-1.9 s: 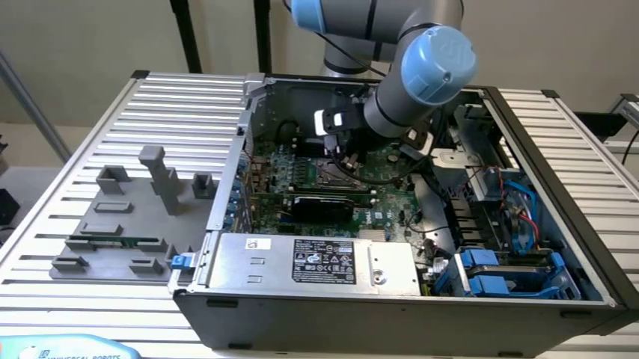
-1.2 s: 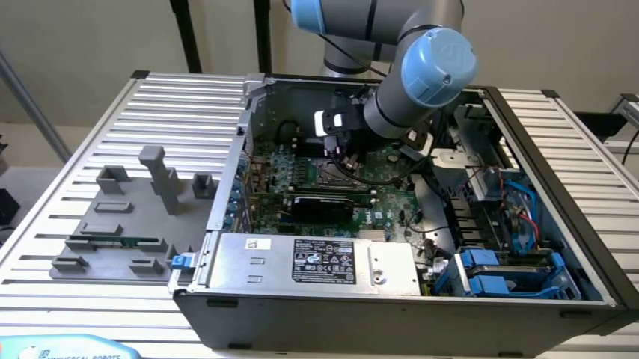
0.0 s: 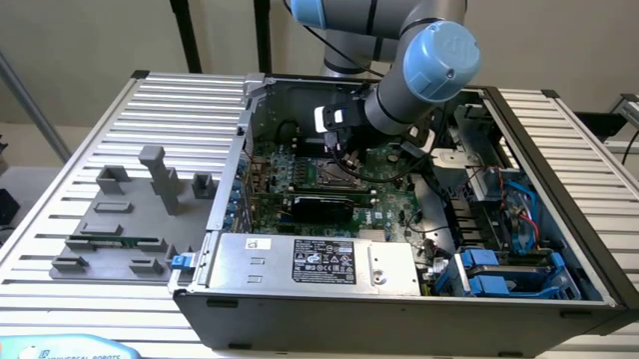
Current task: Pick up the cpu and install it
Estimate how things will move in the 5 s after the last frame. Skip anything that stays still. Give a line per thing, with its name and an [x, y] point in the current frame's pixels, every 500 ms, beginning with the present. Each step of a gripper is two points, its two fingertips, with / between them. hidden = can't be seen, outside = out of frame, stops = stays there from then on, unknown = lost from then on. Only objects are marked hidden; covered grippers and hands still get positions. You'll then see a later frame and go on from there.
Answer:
metal CPU socket lever: [360, 177] [360, 177] [360, 177] [360, 177] [360, 177] [360, 177] [360, 177] [360, 177] [359, 177] [354, 177] [346, 177]
gripper: [344, 154]/[344, 154] [344, 154]/[344, 154] [344, 154]/[344, 154] [344, 154]/[344, 154] [345, 155]/[345, 154] [345, 157]/[346, 157] [346, 160]/[346, 160] [345, 162]/[345, 162] [345, 164]/[345, 164] [342, 167]/[343, 166] [333, 169]/[333, 168]

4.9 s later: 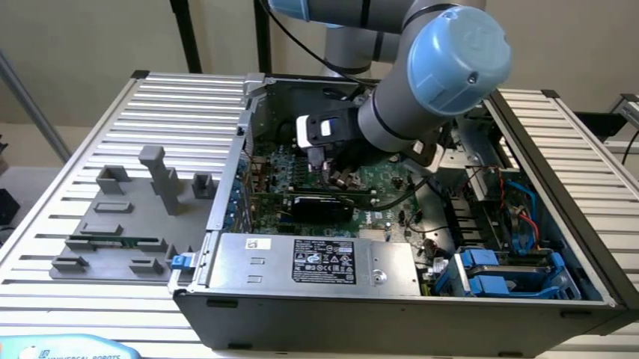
metal CPU socket lever: [347, 177] [342, 178] [338, 180] [336, 182] stops
gripper: [335, 168]/[335, 168] [325, 169]/[325, 169] [320, 169]/[321, 169] [319, 170]/[319, 169] [317, 171]/[317, 171] [314, 173]/[314, 173] [313, 176]/[313, 176] [313, 181]/[313, 181] [313, 175]/[313, 174] stops

